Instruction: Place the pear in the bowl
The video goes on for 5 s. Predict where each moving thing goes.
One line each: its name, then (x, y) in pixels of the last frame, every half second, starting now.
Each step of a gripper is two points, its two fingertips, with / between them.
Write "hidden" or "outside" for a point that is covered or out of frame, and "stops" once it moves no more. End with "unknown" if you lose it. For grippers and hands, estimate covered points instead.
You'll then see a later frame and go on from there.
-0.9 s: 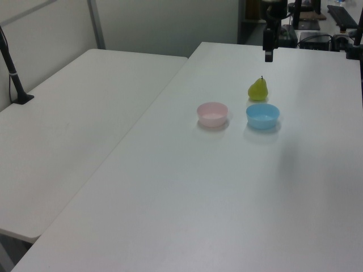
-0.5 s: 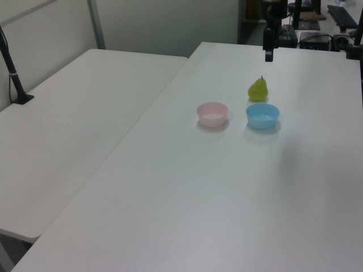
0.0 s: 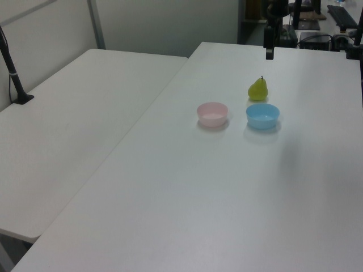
green pear: (258, 91) (258, 91) (258, 91) (258, 91) (258, 91) (258, 90) (252, 78) (236, 75) (223, 86) (212, 98) (211, 105)
gripper: (276, 47)/(270, 59) (277, 39)/(273, 50) (272, 52)/(269, 63) (266, 70)/(262, 80) (262, 81)/(258, 92) (259, 87)/(257, 96) (254, 77)/(251, 85) (237, 71)/(231, 80) (225, 84)/(220, 93) (214, 95)/(208, 104) (212, 104)/(207, 113)

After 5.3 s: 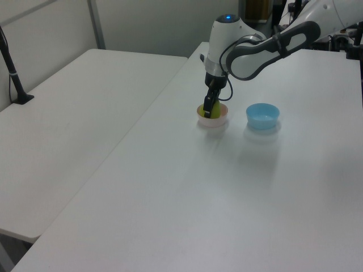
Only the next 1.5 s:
gripper: (212, 107)/(207, 117) (213, 93)/(205, 105) (229, 69)/(220, 81) (254, 45)/(246, 56)

